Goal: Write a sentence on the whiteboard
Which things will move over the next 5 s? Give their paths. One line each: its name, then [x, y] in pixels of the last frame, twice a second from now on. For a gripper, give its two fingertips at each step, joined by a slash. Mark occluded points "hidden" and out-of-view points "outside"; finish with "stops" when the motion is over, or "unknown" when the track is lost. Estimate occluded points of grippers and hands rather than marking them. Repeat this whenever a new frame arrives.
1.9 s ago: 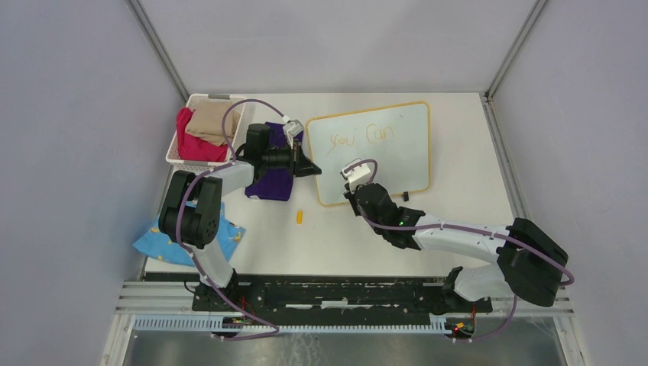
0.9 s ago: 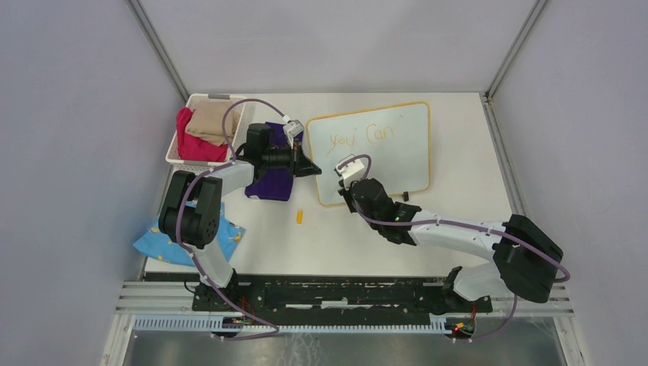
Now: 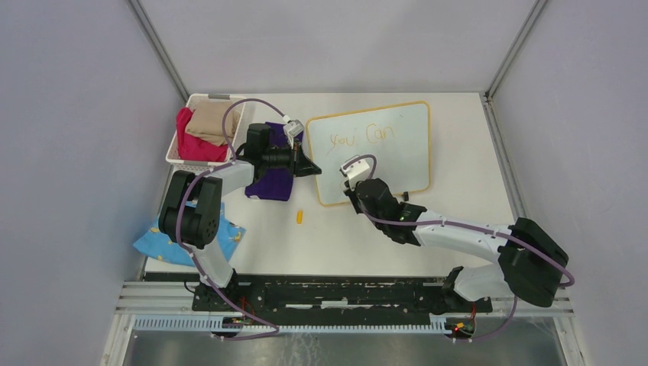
white marker pen: [347, 189] [356, 184] [357, 185] [358, 187] [359, 185] [359, 182] [361, 181] [369, 179] [378, 178] stops
robot's right gripper: [353, 188]/[355, 187] [360, 180]/[362, 179] [359, 184]/[361, 183] [359, 187]/[361, 186] [364, 186]/[366, 185] [363, 180]/[365, 179] [359, 183]/[361, 181] [387, 165]/[389, 164] [381, 173]/[384, 172] stops

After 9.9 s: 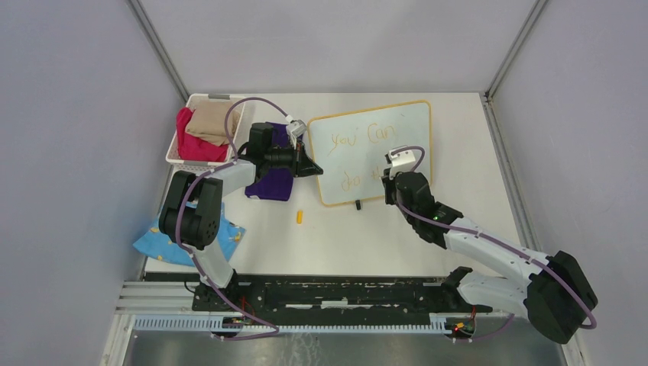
white marker pen: [385, 178] [386, 174] [389, 175] [390, 176] [392, 176] [393, 172] [393, 172] [394, 176] [396, 178] [402, 172] [403, 170]
robot's right gripper: [385, 180]/[388, 179] [387, 174]/[390, 173] [390, 175]/[392, 174] [392, 182]/[394, 181] [394, 180]/[396, 179] [394, 173]/[396, 172] [394, 174]/[397, 174] [396, 178]/[398, 177] [397, 179]/[400, 179] [406, 169]/[408, 169] [400, 170]/[403, 169]

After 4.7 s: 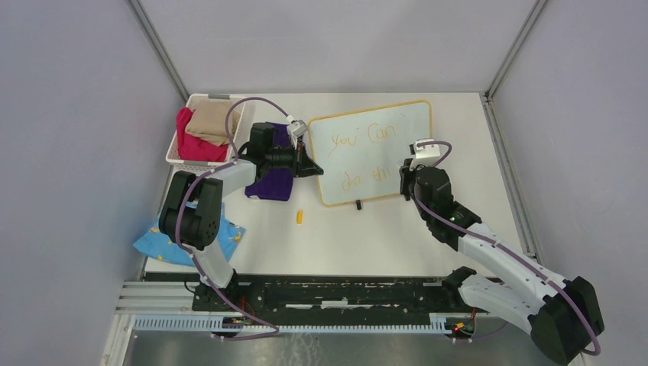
white marker pen: [403, 170] [402, 169] [401, 169] [401, 169] [400, 170] [400, 170] [402, 172] [402, 173] [401, 175] [400, 177] [416, 174]
robot's right gripper: [403, 169]/[405, 168] [400, 170]/[403, 170] [401, 171]/[403, 170] [400, 172]/[402, 171] [398, 172]/[400, 172] [401, 174]/[404, 174] [404, 175]/[406, 175] [403, 178]/[405, 177] [401, 179]/[403, 179] [398, 181]/[400, 181] [416, 173]/[418, 173]

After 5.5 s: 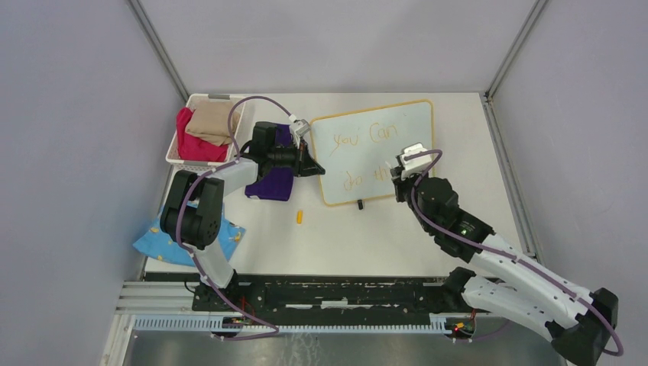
white marker pen: [394, 171] [406, 179] [399, 176] stops

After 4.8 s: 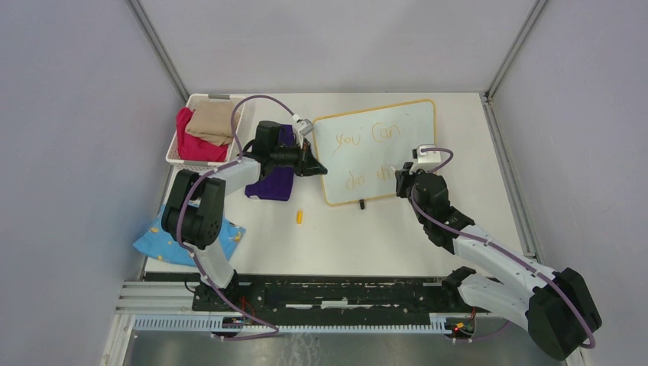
white marker pen: [398, 173] [399, 173] [402, 174] [406, 173] [417, 179] [417, 194] [417, 189] stops
robot's right gripper: [399, 171]/[401, 171] [399, 171]/[401, 171] [403, 172]/[405, 172] [400, 174]/[402, 174] [417, 178]/[419, 178] [416, 193]/[418, 193] [417, 187]/[420, 187] stops

